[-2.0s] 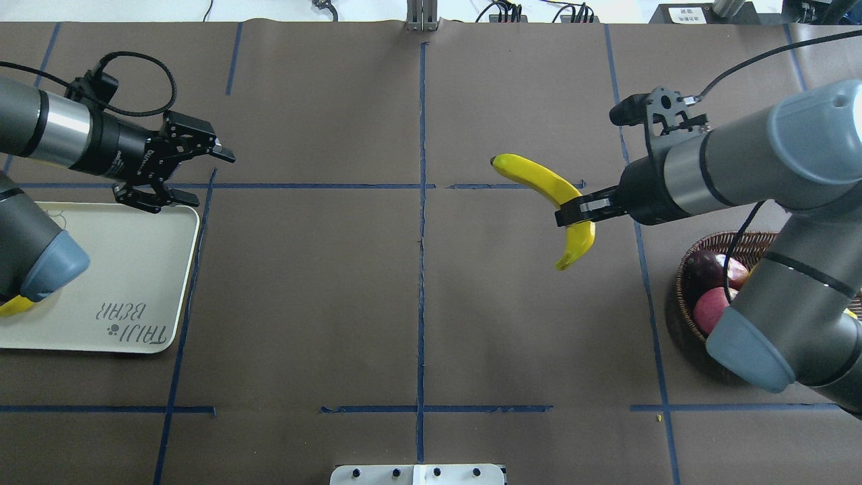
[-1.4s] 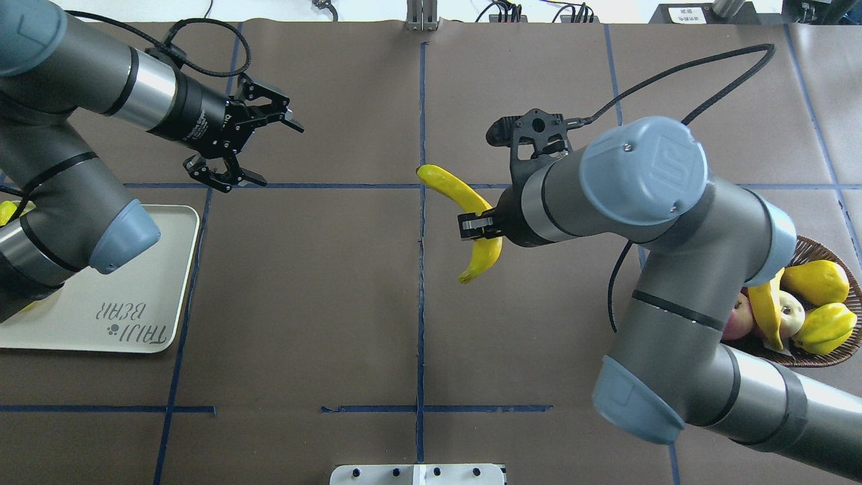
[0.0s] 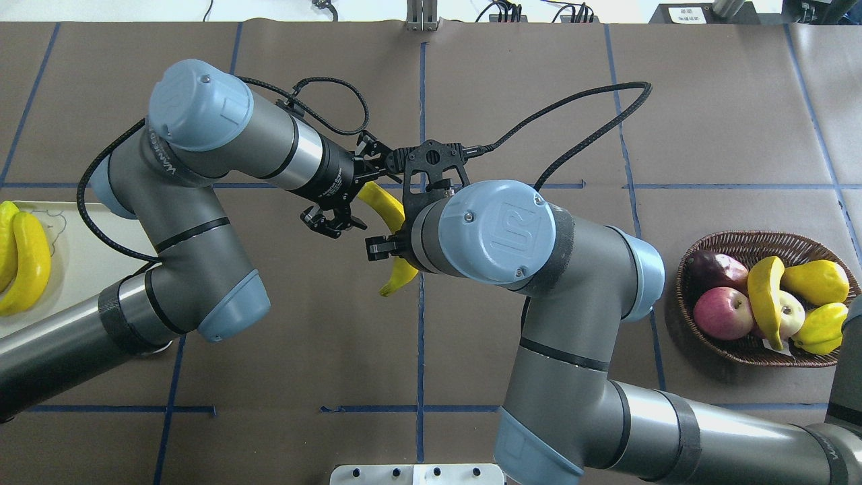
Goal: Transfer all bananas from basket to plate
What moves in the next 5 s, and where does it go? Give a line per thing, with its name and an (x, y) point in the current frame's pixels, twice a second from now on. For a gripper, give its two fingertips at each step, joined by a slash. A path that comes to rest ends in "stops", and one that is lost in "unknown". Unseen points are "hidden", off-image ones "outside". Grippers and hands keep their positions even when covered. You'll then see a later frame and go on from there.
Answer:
smooth yellow banana: (395, 233) (378, 238) (362, 243) (346, 247) (269, 251) (167, 252) (82, 253) (67, 258) stops
robot's left gripper: (361, 226)/(395, 182) (375, 214)/(387, 198) (373, 214)/(384, 200) (330, 223)/(341, 209) (256, 223)/(268, 211) (157, 223)/(172, 214) (74, 220)/(90, 213) (66, 229)/(80, 221) (52, 239)/(69, 230) (33, 236)/(73, 214) (31, 221)/(72, 198)
robot's right gripper: (391, 245)/(418, 241) (388, 245)/(421, 239) (377, 245)/(437, 235) (428, 234)/(488, 227) (495, 228)/(555, 215) (567, 226)/(622, 207) (577, 227)/(632, 208) (577, 228)/(632, 209) (576, 228)/(632, 209) (595, 233)/(651, 214) (688, 259)/(743, 235)

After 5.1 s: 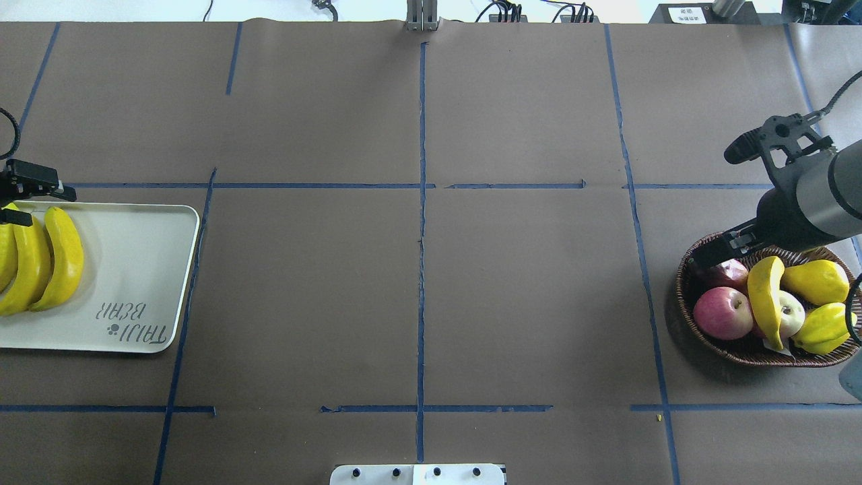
darker yellow ridged banana: (766, 302) (766, 302) (766, 302) (766, 302) (769, 303) (776, 304) (780, 304) (788, 300) (798, 293) (808, 285) (768, 267)
robot's left gripper: (31, 220)/(72, 198) (30, 219)/(72, 196) (31, 220)/(73, 197) (31, 220)/(73, 198) (32, 220)/(73, 197) (32, 220)/(73, 197) (32, 220)/(73, 197) (32, 220)/(73, 197) (32, 220)/(73, 197) (33, 219)/(74, 196) (45, 210)/(84, 189)
robot's right gripper: (695, 260)/(750, 236) (729, 259)/(784, 237) (735, 266)/(782, 245) (737, 281)/(781, 258) (743, 290)/(785, 266) (748, 295)/(789, 272) (750, 299)/(788, 277) (757, 298)/(785, 282) (768, 295)/(792, 282) (781, 281)/(806, 268) (755, 261)/(781, 251)

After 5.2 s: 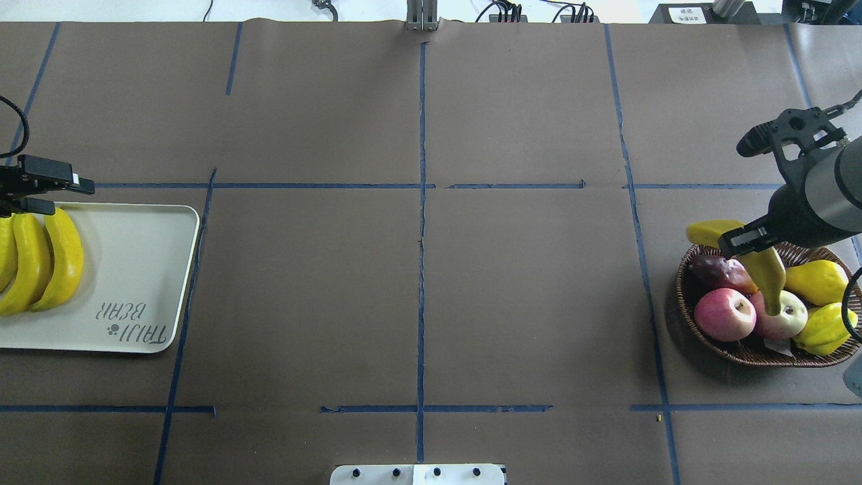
darker yellow ridged banana: (753, 260) (665, 229) (572, 237) (507, 242) (463, 245) (421, 247) (402, 247) (400, 249) (391, 248) (378, 246) (365, 245)
robot's left gripper: (54, 208)/(92, 189) (92, 201)/(128, 185) (163, 199)/(198, 172) (242, 198)/(274, 156) (306, 198)/(339, 152) (345, 213)/(376, 164) (372, 231)/(400, 182) (379, 233)/(403, 193) (388, 224)/(399, 206) (385, 225)/(395, 208) (366, 225)/(376, 208)
robot's right gripper: (725, 253)/(751, 244) (640, 217)/(662, 214) (554, 226)/(572, 228) (490, 230)/(508, 234) (427, 237)/(446, 241) (396, 237)/(416, 242) (388, 235)/(408, 241) (386, 236)/(406, 242) (386, 236)/(406, 242) (379, 233)/(420, 245) (392, 226)/(439, 241)

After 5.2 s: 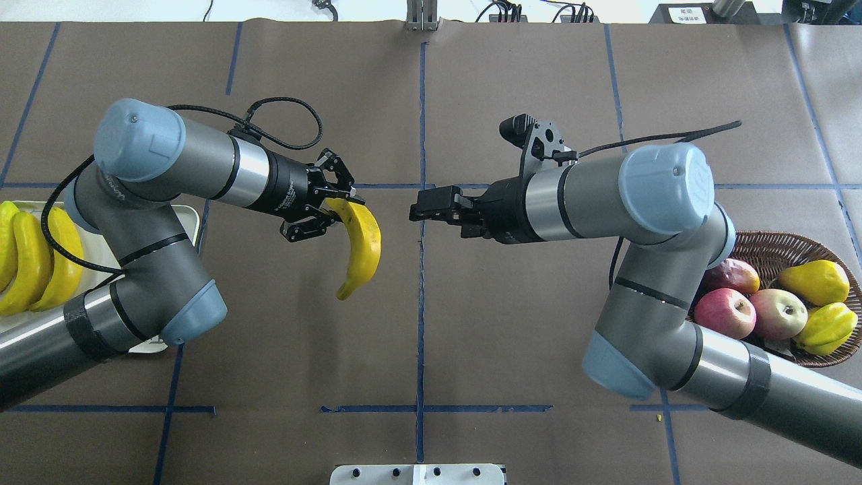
darker yellow ridged banana: (360, 244) (301, 240) (213, 253) (136, 259) (99, 259) stops
robot's left gripper: (350, 220)/(359, 204) (292, 213)/(304, 199) (211, 225)/(227, 213) (125, 235)/(142, 226) (94, 231)/(110, 221) (83, 232)/(98, 222) (73, 234)/(101, 217) (29, 222)/(78, 199) outside outside outside
robot's right gripper: (413, 213)/(460, 229) (480, 193)/(531, 211) (554, 214)/(612, 213) (664, 230)/(717, 212) (726, 233)/(775, 209) (729, 233)/(778, 209) (729, 234)/(779, 209) (746, 227)/(795, 203) (837, 220)/outside outside outside

